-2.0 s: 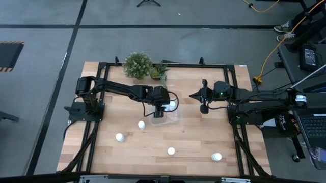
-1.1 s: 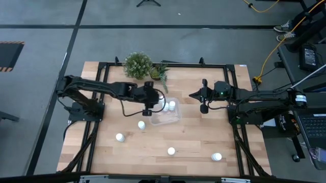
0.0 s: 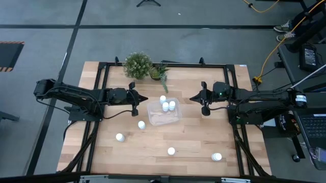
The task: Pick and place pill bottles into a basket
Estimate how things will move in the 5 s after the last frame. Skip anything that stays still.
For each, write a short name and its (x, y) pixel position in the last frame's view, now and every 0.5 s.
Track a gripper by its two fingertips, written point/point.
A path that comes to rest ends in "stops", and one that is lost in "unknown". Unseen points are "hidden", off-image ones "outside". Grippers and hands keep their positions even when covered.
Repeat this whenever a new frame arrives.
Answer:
robot's right gripper: (190, 100)/(190, 99) (194, 94)/(195, 94) (201, 92)/(201, 92) (203, 96)/(205, 93) (203, 94)/(209, 90) (204, 95)/(211, 91) (202, 96)/(208, 92) (201, 96)/(207, 91) stops

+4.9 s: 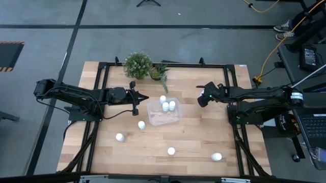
white pill bottle: (203, 95) (195, 91) (185, 95) (182, 96) (178, 103) (175, 107) (175, 110) stops
robot's right gripper: (202, 94)/(206, 92) (194, 91)/(196, 88) (186, 95)/(187, 91) (184, 97)/(184, 93) (179, 106)/(179, 101) (176, 110)/(175, 105) (175, 112)/(174, 107) stops

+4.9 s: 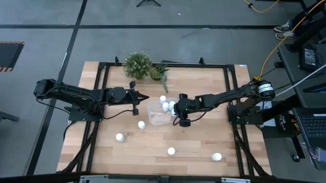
robot's left gripper: (149, 97)/(149, 97) (149, 97)/(149, 97) (149, 97)/(149, 97) (149, 97)/(149, 97) (149, 97)/(149, 97) (149, 97)/(149, 97) (149, 97)/(149, 97) (149, 96)/(149, 97) (148, 93)/(149, 98) (149, 98)/(149, 108) (145, 107)/(145, 118)
robot's right gripper: (175, 114)/(175, 110) (175, 114)/(175, 109) (175, 114)/(175, 109) (175, 114)/(175, 109) (175, 115)/(175, 108) (175, 113)/(175, 105) (174, 112)/(174, 105) (177, 106)/(177, 98) (186, 100)/(187, 96) (191, 98)/(191, 98) (191, 98)/(191, 98)

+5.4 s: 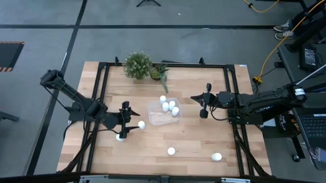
white pill bottle: (142, 125) (142, 125) (142, 125) (142, 125) (142, 125) (142, 125) (141, 124) (139, 120) (147, 114) (154, 110) (162, 110)
robot's left gripper: (140, 116)/(140, 127) (141, 119)/(141, 129) (142, 120)/(143, 130) (142, 120)/(143, 129) (141, 120)/(142, 129) (141, 121)/(142, 128) (141, 122)/(142, 127) (139, 117)/(139, 122) (144, 110)/(144, 116) (155, 107)/(155, 112) (163, 108)/(162, 113)

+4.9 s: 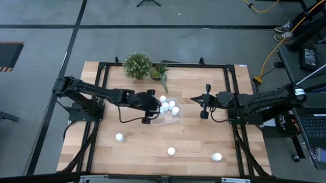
white pill bottle: (160, 110) (165, 111) (167, 112) stops
robot's left gripper: (161, 107)/(160, 112) (167, 107)/(166, 112) (168, 109)/(167, 114) (167, 110)/(167, 115) (168, 108)/(168, 114) (169, 107)/(169, 114) (172, 107)/(171, 114) (161, 106)/(161, 113) (153, 115)/(152, 122) (145, 133)/(143, 138) (139, 140)/(136, 145)

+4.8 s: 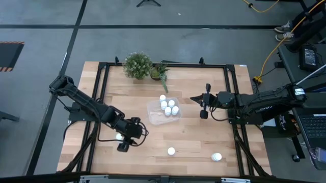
robot's left gripper: (139, 139)/(137, 144) (141, 135)/(140, 141) (143, 129)/(142, 139) (125, 131)/(126, 140) (122, 133)/(123, 142) (119, 133)/(122, 142) stops

